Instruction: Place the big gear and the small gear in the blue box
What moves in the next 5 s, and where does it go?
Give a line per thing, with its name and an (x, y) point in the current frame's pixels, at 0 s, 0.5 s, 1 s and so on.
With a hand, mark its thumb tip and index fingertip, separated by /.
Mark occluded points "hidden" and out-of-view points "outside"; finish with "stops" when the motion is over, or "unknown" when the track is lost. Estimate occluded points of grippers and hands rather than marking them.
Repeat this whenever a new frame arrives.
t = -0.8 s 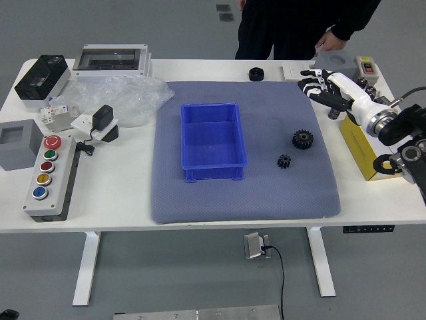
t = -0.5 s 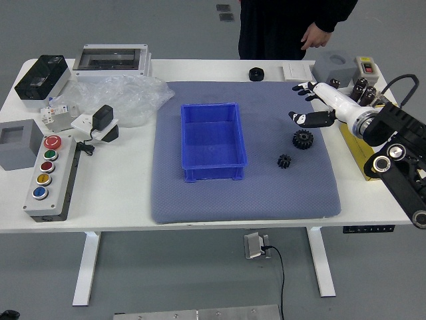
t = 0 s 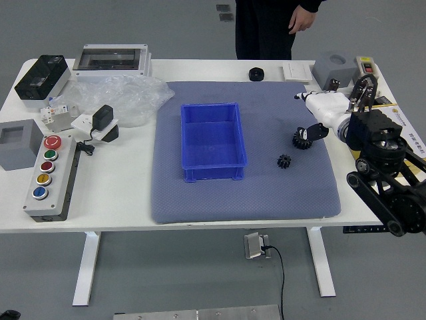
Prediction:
big black gear: (303, 139) (303, 139) (303, 139) (303, 139) (303, 139) (302, 136) (298, 117) (271, 99) (218, 106) (197, 140) (194, 148)
white and black robot hand: (300, 131)/(295, 97) (298, 143)/(290, 113) (303, 151)/(296, 122) (304, 151)/(297, 124) (302, 151)/(297, 128) (300, 147)/(299, 126) (296, 130)/(297, 106) (270, 115)/(270, 88) (219, 123)/(215, 93) (207, 139)/(203, 103) (210, 135)/(211, 91)
human hand on the right: (290, 27)/(290, 33) (288, 22)/(289, 29) (288, 23)/(289, 30) (289, 24)/(290, 30) (292, 23)/(293, 29) (292, 24)/(292, 30) (294, 24)/(294, 29) (296, 24)/(296, 29) (301, 22)/(301, 28) (303, 22)/(305, 26) (309, 35)/(312, 38)
human hand on the left: outside outside outside outside outside outside outside outside (220, 2)/(214, 5) outside (233, 11)/(228, 9)

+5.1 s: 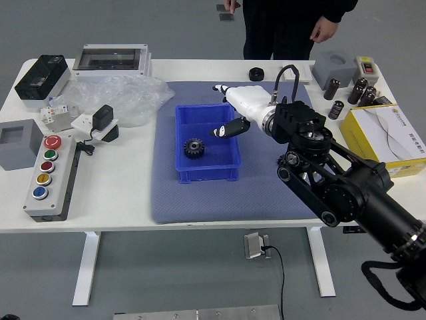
small black gear: (284, 161) (284, 161) (284, 161) (284, 161) (284, 161) (284, 161) (284, 161) (285, 163) (285, 153) (271, 127) (236, 122)
white and black robot hand: (212, 133)/(214, 88) (241, 141)/(245, 103) (263, 155)/(268, 128) (278, 166)/(279, 148) (280, 169)/(280, 153) (280, 171)/(279, 156) (282, 168)/(279, 155) (285, 171)/(281, 157) (285, 161)/(280, 147) (271, 136)/(266, 120) (237, 130)/(231, 115)
human hand on the right: (311, 38)/(313, 41) (313, 46)/(317, 48) (322, 23)/(326, 26) outside (299, 18)/(302, 24) (292, 18)/(298, 26) (268, 11)/(274, 21) (265, 8)/(272, 16) stops
human hand on the left: (233, 11)/(228, 9) (232, 10)/(236, 9) outside outside outside outside (258, 6)/(254, 13) (261, 4)/(256, 10) (264, 6)/(259, 12) stops

